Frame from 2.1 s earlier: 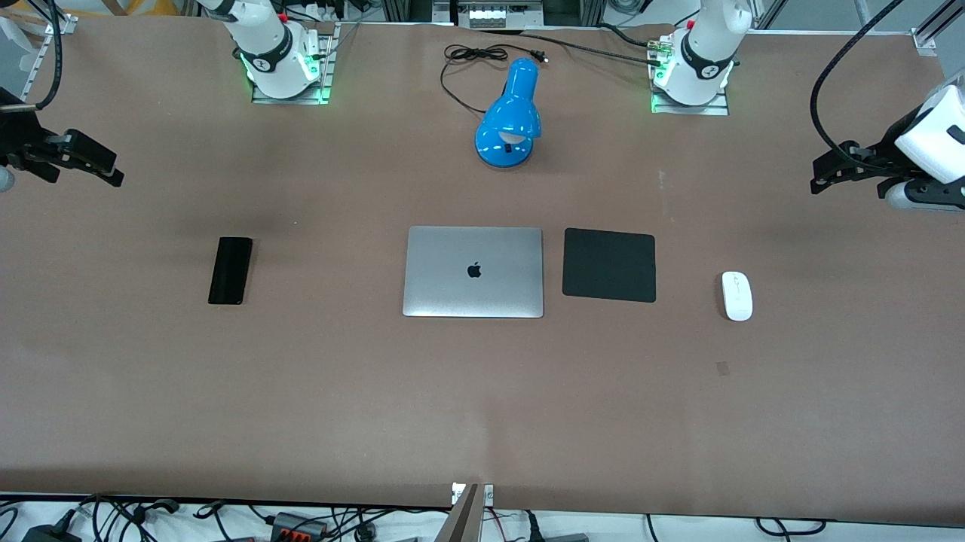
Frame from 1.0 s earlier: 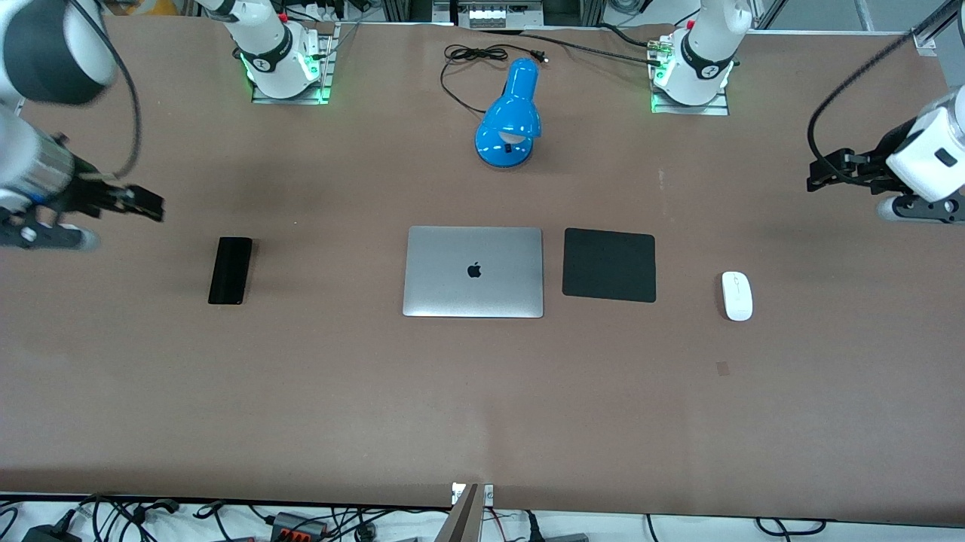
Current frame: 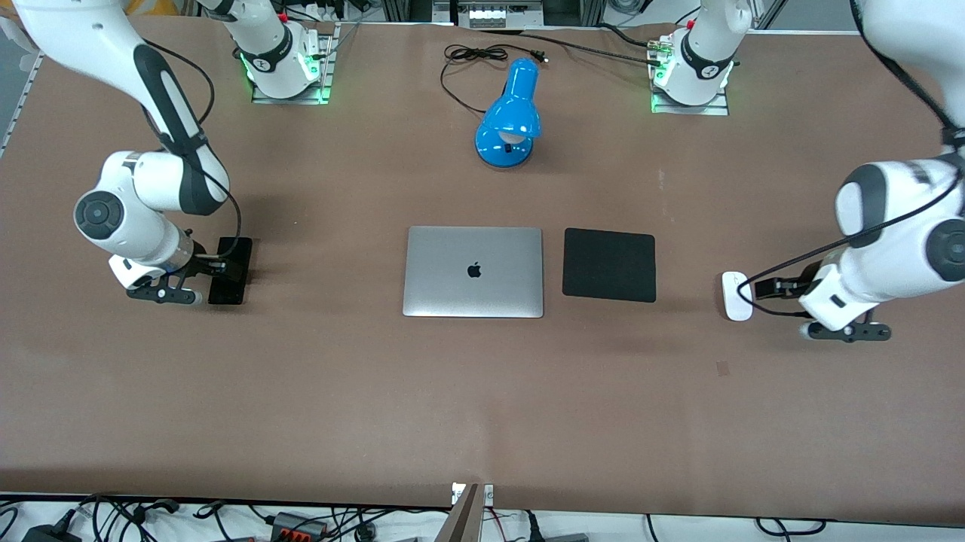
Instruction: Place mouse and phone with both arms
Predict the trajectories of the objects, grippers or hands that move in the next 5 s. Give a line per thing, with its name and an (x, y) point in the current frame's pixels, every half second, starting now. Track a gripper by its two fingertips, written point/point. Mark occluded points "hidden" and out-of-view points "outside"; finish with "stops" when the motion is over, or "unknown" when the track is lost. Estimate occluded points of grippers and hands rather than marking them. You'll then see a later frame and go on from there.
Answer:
black phone: (231, 271) (231, 271) (231, 271) (229, 269) (228, 269) (236, 279) (298, 276) (350, 267) (371, 266) stops
white mouse: (737, 295) (737, 295) (737, 295) (737, 295) (741, 296) (695, 284) (635, 269) (615, 261) stops
robot's left gripper: (760, 294)/(806, 294) (734, 298)/(776, 301) (727, 299)/(767, 304) (720, 297)/(755, 301) (727, 300)/(752, 303) (680, 285)/(707, 288) (613, 269)/(639, 270) (600, 261)/(624, 262) (596, 265)/(633, 266) (642, 258)/(687, 259) (740, 219)/(801, 224)
robot's right gripper: (194, 272)/(233, 276) (207, 271)/(244, 277) (211, 273)/(249, 276) (215, 272)/(245, 273) (212, 269)/(243, 269) (220, 282)/(253, 280) (280, 280)/(312, 281) (336, 266)/(367, 269) (354, 266)/(385, 270) stops

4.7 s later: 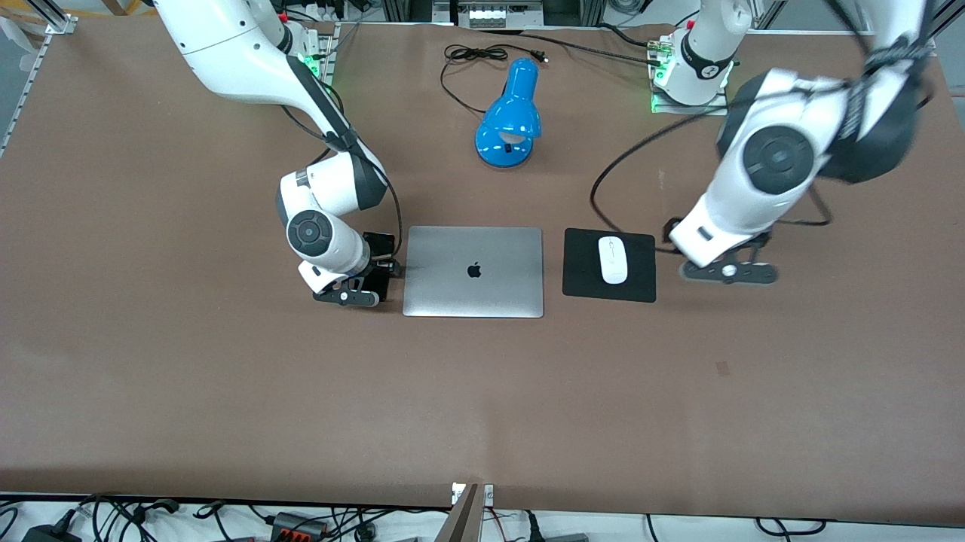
robot's left gripper: (679, 243)/(732, 246) (756, 215)/(818, 220) (759, 216)/(820, 219) (808, 197)/(866, 195) (805, 183)/(864, 183) stops
robot's right gripper: (357, 268)/(387, 272) (348, 274)/(387, 278) (293, 279)/(341, 283) (231, 268)/(286, 273) (112, 253)/(172, 259) (47, 233)/(110, 241) (56, 217)/(116, 224) (78, 193)/(137, 195) (73, 195)/(132, 197) (60, 195)/(119, 196) (61, 195)/(119, 197)

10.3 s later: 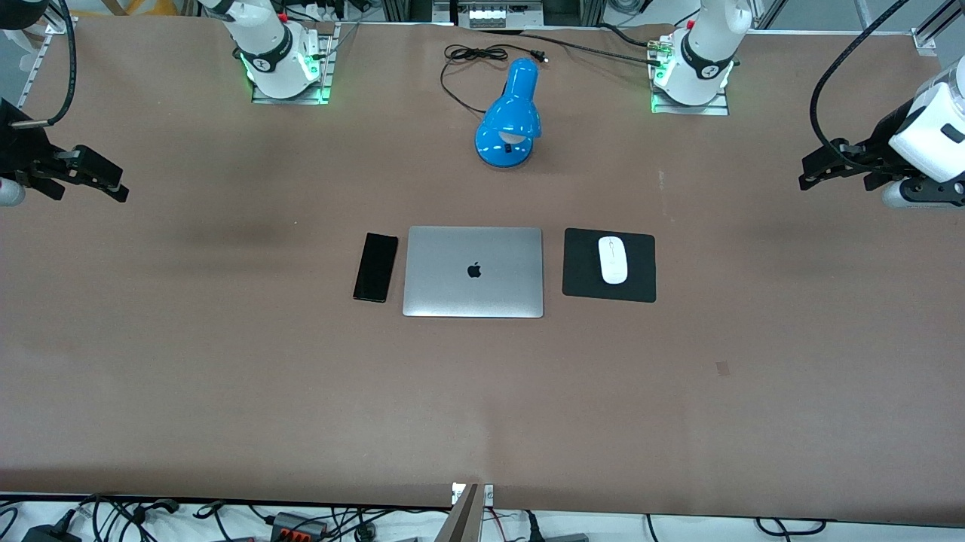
robot's left gripper: (803, 184)/(863, 185) (803, 184)/(863, 185) (801, 185)/(861, 185) (783, 196)/(842, 199) (807, 201)/(868, 203) (803, 194)/(864, 196) (798, 182)/(859, 185) (786, 169)/(846, 173) (774, 161)/(834, 167) (763, 157)/(823, 165) (764, 157)/(823, 165)

